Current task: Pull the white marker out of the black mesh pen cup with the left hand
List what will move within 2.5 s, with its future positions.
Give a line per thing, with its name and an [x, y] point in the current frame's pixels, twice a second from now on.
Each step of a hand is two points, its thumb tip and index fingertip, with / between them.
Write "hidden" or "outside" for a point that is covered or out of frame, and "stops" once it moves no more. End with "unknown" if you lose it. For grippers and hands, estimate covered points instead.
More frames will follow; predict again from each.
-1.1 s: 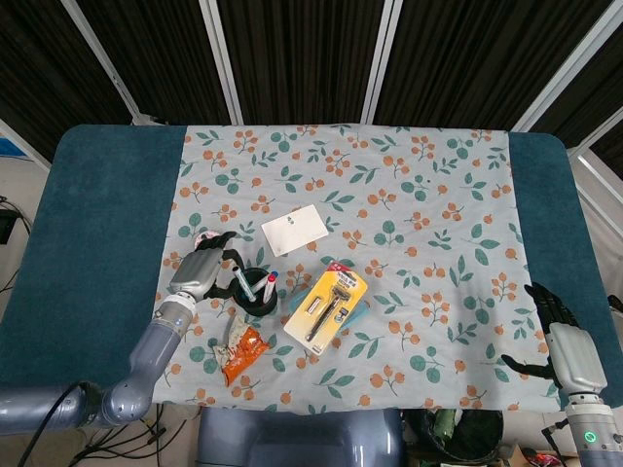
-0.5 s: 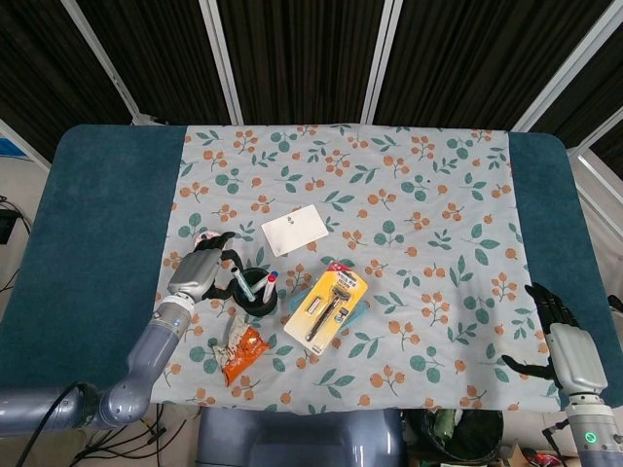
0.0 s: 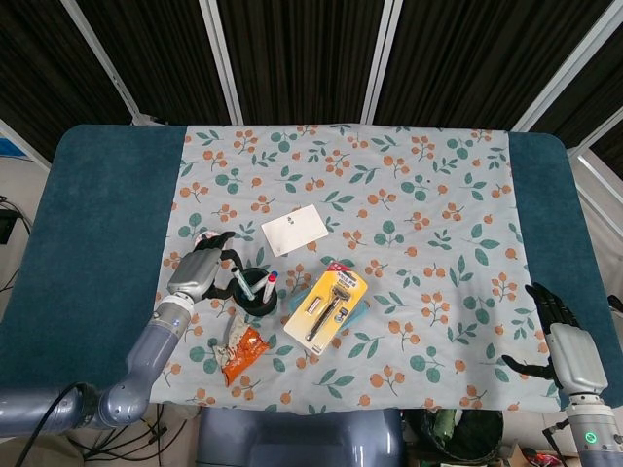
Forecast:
white marker with green label: [245, 286] [242, 278] [218, 274] [200, 276] [196, 277] [192, 278]
left robot hand: [235, 280]/[242, 269] [232, 272]/[240, 261] [207, 269]/[215, 258] [174, 282]/[179, 258] [146, 301]/[145, 257] [117, 320]/[110, 255]

